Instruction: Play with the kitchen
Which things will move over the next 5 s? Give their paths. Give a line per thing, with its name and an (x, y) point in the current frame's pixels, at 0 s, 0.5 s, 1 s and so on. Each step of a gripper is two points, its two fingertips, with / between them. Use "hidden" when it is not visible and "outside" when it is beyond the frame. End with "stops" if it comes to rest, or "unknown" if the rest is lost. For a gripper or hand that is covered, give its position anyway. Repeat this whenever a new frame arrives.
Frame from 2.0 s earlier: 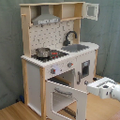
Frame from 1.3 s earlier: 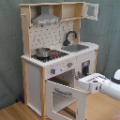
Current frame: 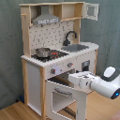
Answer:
gripper: (68, 73)/(76, 71) (68, 75)/(75, 74) (69, 79)/(74, 79) (69, 83)/(73, 84) (68, 88)/(71, 89) (66, 94)/(68, 95) (64, 97)/(65, 100) (62, 100)/(62, 104) (60, 102)/(61, 108) (60, 102)/(61, 110) (62, 100)/(62, 110)

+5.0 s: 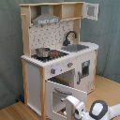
white oven door with window: (66, 105) (66, 105) (66, 105) (67, 101) (67, 97) (65, 95) (61, 93) stops
gripper: (62, 100)/(62, 110) (64, 102)/(64, 112) (67, 99)/(67, 109) (71, 94)/(71, 104) (73, 89)/(73, 99) (71, 85)/(71, 95) (68, 79)/(68, 88) (72, 78)/(72, 87) (73, 76)/(72, 85) (72, 72)/(72, 81) (72, 71)/(73, 79)

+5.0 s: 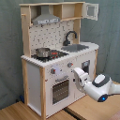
gripper: (72, 71)/(73, 79) (73, 69)/(75, 76) (74, 67)/(77, 72) (74, 68)/(78, 73) (75, 65)/(80, 69) (76, 64)/(80, 69) (78, 64)/(81, 70) (77, 63)/(80, 69) (74, 62)/(77, 69) (71, 62)/(73, 69) (68, 62)/(70, 69)

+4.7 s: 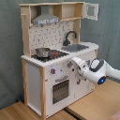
gripper: (70, 61)/(72, 69) (69, 64)/(70, 67) (69, 65)/(69, 65) (69, 65)/(69, 65) (69, 65)/(69, 65) (69, 65)/(69, 65) (70, 65)/(70, 65) (70, 65)/(70, 65) (70, 65)/(70, 65) (70, 65)/(70, 65) (66, 67)/(73, 63)

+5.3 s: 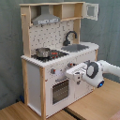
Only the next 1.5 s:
gripper: (66, 68)/(73, 64) (66, 69)/(73, 66) (66, 70)/(73, 69) (67, 70)/(73, 69)

